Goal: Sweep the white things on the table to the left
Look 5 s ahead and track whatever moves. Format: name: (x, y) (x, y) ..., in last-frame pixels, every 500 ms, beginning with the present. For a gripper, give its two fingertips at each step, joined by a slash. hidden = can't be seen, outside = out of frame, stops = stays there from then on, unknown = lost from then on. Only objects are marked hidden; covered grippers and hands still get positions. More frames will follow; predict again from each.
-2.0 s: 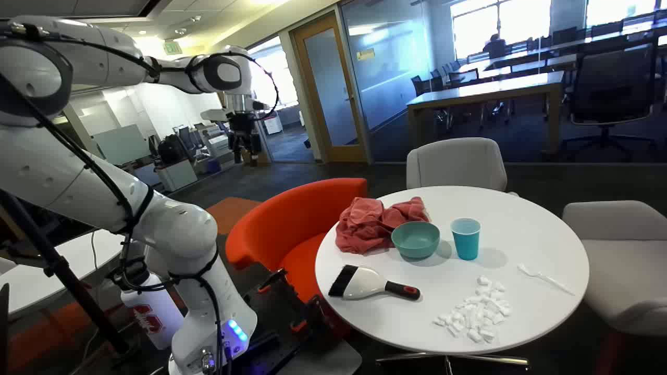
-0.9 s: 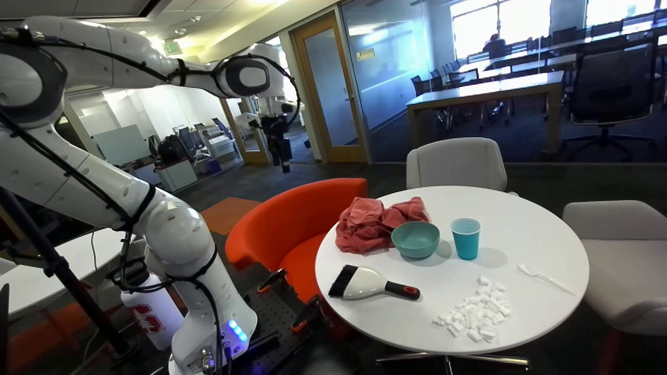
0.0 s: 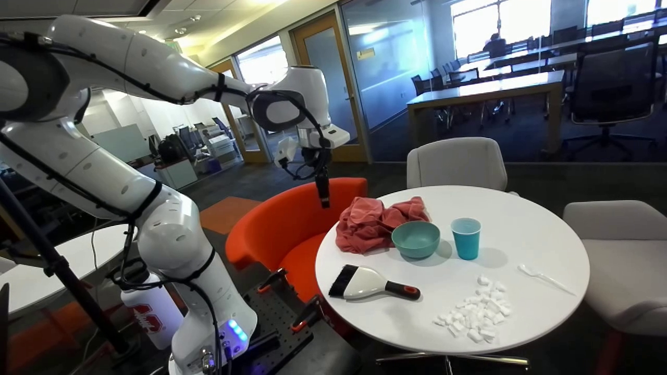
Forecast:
gripper: (327, 207)/(324, 192) (352, 210)/(354, 191) (384, 238)/(395, 218) (387, 253)/(400, 235) (386, 268)/(396, 251) (387, 269)/(395, 252) (386, 282)/(393, 264) (383, 292)/(391, 273) (384, 296)/(391, 277) (385, 298)/(392, 280) (386, 296)/(391, 284)

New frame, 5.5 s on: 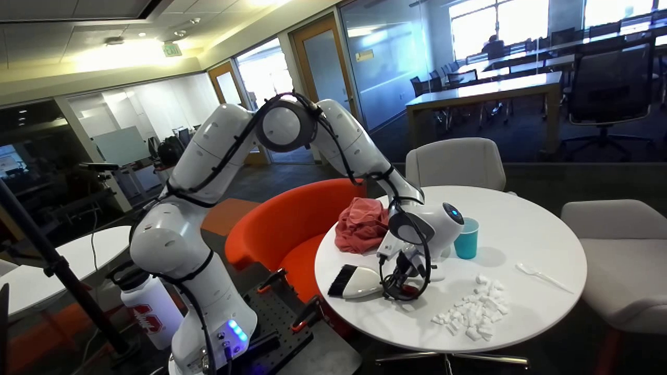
white hand brush with black bristles: (369, 283) (368, 283) (366, 282) (363, 274) (363, 267) (377, 265) (386, 264) (409, 259) (435, 255) (461, 254) (500, 257)
gripper: (386, 297)/(391, 284) (386, 293)/(389, 285) (383, 292)/(386, 284) (379, 280)/(383, 273) (380, 271)/(384, 263) (393, 271)/(400, 263) (400, 273)/(409, 266) (415, 266)/(426, 260) (451, 271)/(467, 266) (464, 277)/(482, 273) (491, 279)/(512, 278)

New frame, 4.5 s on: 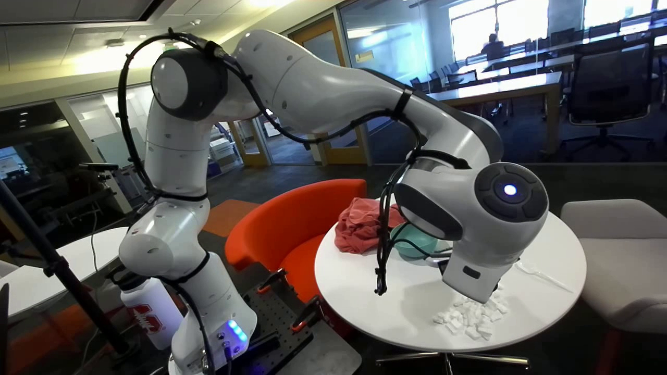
white hand brush with black bristles: (463, 254) (503, 258) (537, 266) (552, 273) (568, 280) (555, 285) (541, 293) (516, 305) (500, 305) (482, 307) (460, 312)
gripper: (464, 277)/(481, 273) (494, 279)/(515, 278) (513, 284)/(536, 285) (532, 302)/(557, 306) (523, 293)/(543, 304) (502, 291)/(518, 302) (493, 297)/(506, 311) (470, 301)/(477, 316) (454, 293)/(459, 308) (451, 296)/(455, 310) (430, 303)/(431, 317)

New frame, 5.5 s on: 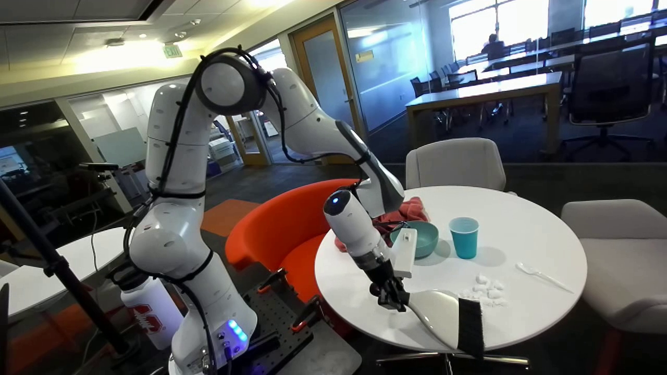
white hand brush with black bristles: (439, 317) (405, 298) (375, 289) (410, 263) (443, 243) (463, 262) (476, 278) (468, 284) (438, 286) (397, 286) (378, 279)
pile of white foam pieces: (467, 307) (444, 300) (426, 297) (425, 297) (424, 297) (424, 297) (424, 297) (422, 297) (415, 297) (404, 298) (395, 298)
gripper: (403, 299)/(402, 311) (373, 285)/(371, 295) (347, 275)/(345, 283) (376, 246)/(375, 255) (412, 231)/(414, 241) (432, 253)/(437, 264) (447, 268)/(453, 278) (439, 278)/(444, 288) (403, 288)/(406, 298) (363, 284)/(365, 293) (346, 274)/(348, 281)

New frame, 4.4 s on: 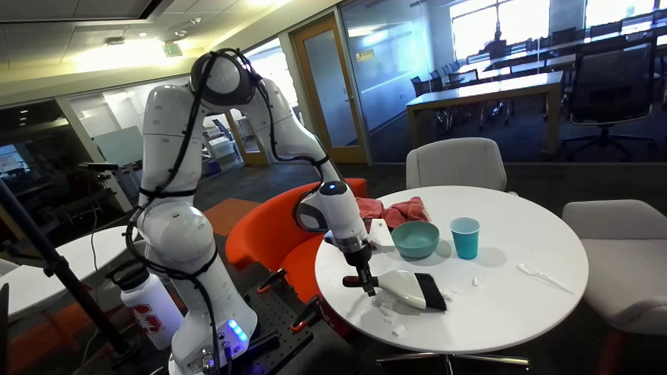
white hand brush with black bristles: (403, 288) (374, 281) (392, 272) (430, 244) (457, 237) (471, 261) (472, 270) (461, 275) (439, 280) (417, 284) (397, 281)
pile of white foam pieces: (406, 298) (395, 298) (394, 298) (394, 298) (394, 298) (394, 298) (394, 298) (393, 298) (392, 298) stops
gripper: (370, 286)/(373, 295) (344, 276)/(346, 284) (367, 261)/(369, 268) (398, 235)/(400, 243) (426, 226)/(430, 236) (441, 250)/(446, 260) (447, 261)/(453, 270) (440, 264)/(447, 271) (419, 272)/(425, 279) (393, 275)/(398, 281) (361, 272)/(365, 279)

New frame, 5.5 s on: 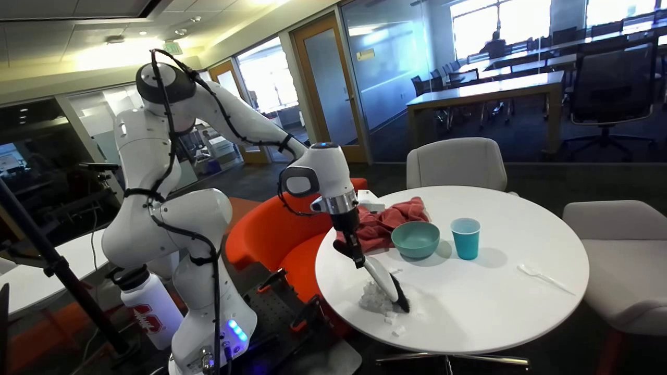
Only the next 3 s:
white hand brush with black bristles: (378, 276) (419, 248) (463, 230) (469, 263) (476, 292) (488, 300) (488, 302)
gripper: (357, 261)/(360, 267) (391, 238)/(394, 243) (428, 222)/(431, 229) (433, 235)/(437, 244) (444, 282)/(447, 293) (449, 294)/(454, 307) (444, 280)/(455, 303)

